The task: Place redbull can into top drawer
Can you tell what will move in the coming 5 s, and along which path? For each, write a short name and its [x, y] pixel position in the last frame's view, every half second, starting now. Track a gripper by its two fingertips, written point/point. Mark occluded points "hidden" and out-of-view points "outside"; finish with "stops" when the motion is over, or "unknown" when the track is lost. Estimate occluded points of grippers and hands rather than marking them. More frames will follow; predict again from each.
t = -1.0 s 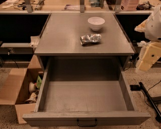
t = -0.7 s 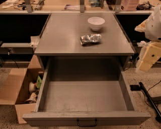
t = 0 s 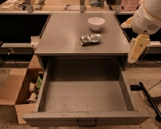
crumpled silver Red Bull can: [91, 39] [91, 39] [91, 39] [91, 39] [91, 39] [91, 39] [91, 39] [91, 39] [91, 39] [90, 40] [89, 37]
robot gripper: [121, 26]/[131, 61] [112, 26]/[122, 57] [109, 24]/[119, 54] [104, 22]/[111, 51] [99, 22]/[105, 49] [97, 24]/[102, 48] [95, 26]/[99, 48] [93, 28]/[97, 49] [90, 32]/[93, 49] [90, 35]/[91, 47] [90, 31]/[90, 43]

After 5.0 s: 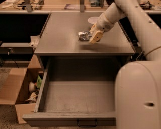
crumpled silver Red Bull can: [89, 37] [90, 41] [89, 46] [88, 53] [86, 59] [86, 62] [86, 65] [87, 73] [89, 82] [90, 84] [91, 84]
robot gripper: [90, 31]/[90, 43] [90, 35]/[92, 47] [89, 41]/[91, 53] [88, 47]/[89, 60] [86, 53]/[88, 66] [85, 56]/[87, 69] [86, 59]/[87, 72] [87, 68]/[89, 81] [90, 77]/[92, 89] [91, 79]/[92, 90] [91, 77]/[92, 92]

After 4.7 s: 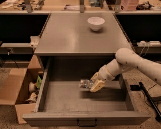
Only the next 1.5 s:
crumpled silver Red Bull can: [90, 84] [91, 84] [92, 83] [93, 83]
robot gripper: [91, 79]/[92, 91] [91, 76]/[93, 93] [91, 73]/[94, 95] [91, 72]/[95, 96]

